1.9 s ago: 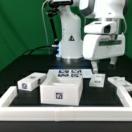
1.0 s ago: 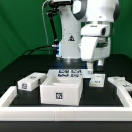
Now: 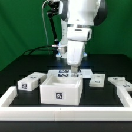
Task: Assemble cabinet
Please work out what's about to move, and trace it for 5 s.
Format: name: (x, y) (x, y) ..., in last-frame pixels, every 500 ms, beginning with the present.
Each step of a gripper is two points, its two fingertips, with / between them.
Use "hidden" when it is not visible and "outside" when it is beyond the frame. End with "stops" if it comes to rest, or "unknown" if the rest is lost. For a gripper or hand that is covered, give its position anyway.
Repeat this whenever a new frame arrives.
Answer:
white cabinet body: (62, 90) (62, 90) (62, 90) (63, 89) (63, 88) (62, 87) (68, 90) (76, 94) (84, 96) (97, 99) (104, 99)
gripper: (74, 76)/(77, 71) (73, 78)/(76, 73) (73, 84)/(76, 77) (73, 86)/(75, 80) (74, 83)/(74, 83) (74, 83)/(74, 83) (75, 84)/(75, 84) (79, 87)/(79, 87) (87, 89)/(87, 88) (101, 92)/(100, 91) (108, 92)/(108, 91)

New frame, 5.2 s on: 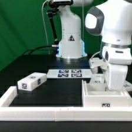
white cabinet door with handle: (121, 84) (121, 84) (121, 84) (121, 84) (121, 84) (121, 84) (121, 84) (122, 84) (122, 84) (119, 82) (109, 75)
gripper: (108, 92)/(108, 91) (109, 95)/(106, 88) (111, 84)/(107, 76) (116, 75)/(111, 68) (122, 77)/(115, 70) (126, 79)/(115, 72) (128, 84)/(117, 77) (125, 84)/(119, 80) (121, 83)/(120, 82) (118, 80)/(118, 79) (106, 72)/(105, 72)

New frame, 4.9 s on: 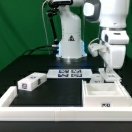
white cabinet door with handle: (110, 75) (107, 74) (107, 75) (107, 76) (107, 75) (106, 75) (106, 75) (107, 75) (107, 76) (107, 77) (108, 79)
gripper: (109, 73)/(108, 73) (103, 71)/(102, 71) (106, 74)/(106, 73) (105, 74)/(105, 73) (105, 73)/(105, 73) (104, 74)/(104, 73) (104, 73)/(104, 73) (105, 74)/(104, 73) (105, 74)/(104, 73) (106, 74)/(105, 73) (106, 77)/(105, 76)

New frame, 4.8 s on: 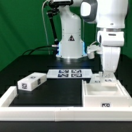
white cabinet door with handle: (108, 79) (108, 79) (109, 82) (110, 84) (112, 87) (113, 90) stops
gripper: (105, 77)/(105, 76) (106, 78)/(105, 77) (107, 82)/(106, 81) (107, 82)/(107, 81) (109, 85)/(108, 84) (110, 88)/(110, 87) (109, 88)/(109, 87) (104, 78)/(103, 71) (103, 68)/(105, 62) (100, 71)/(101, 65) (100, 74)/(101, 68)

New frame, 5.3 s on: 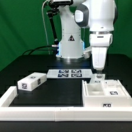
white cabinet door with handle: (98, 80) (98, 80) (98, 80) (98, 81) (95, 75) (91, 73) (89, 73) (89, 75) (90, 75) stops
gripper: (100, 77)/(101, 71) (99, 80)/(100, 75) (99, 79)/(100, 77) (99, 79)/(100, 78) (97, 73)/(98, 72) (92, 70)/(92, 70) (90, 71)/(90, 71) (90, 72)/(90, 72) (91, 74)/(91, 73) stops

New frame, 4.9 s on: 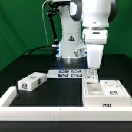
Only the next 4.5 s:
white cabinet door with handle: (91, 76) (90, 76) (90, 76) (91, 76) (90, 76) (91, 77) (92, 78) (92, 80) (92, 82) (93, 85)
gripper: (92, 74)/(92, 73) (91, 74)/(91, 73) (91, 74)/(91, 73) (92, 74)/(92, 73) (92, 74)/(92, 73) (92, 75)/(92, 75) (92, 76)/(92, 75) (92, 79)/(92, 78) (92, 79)/(92, 78) (93, 83)/(92, 83)

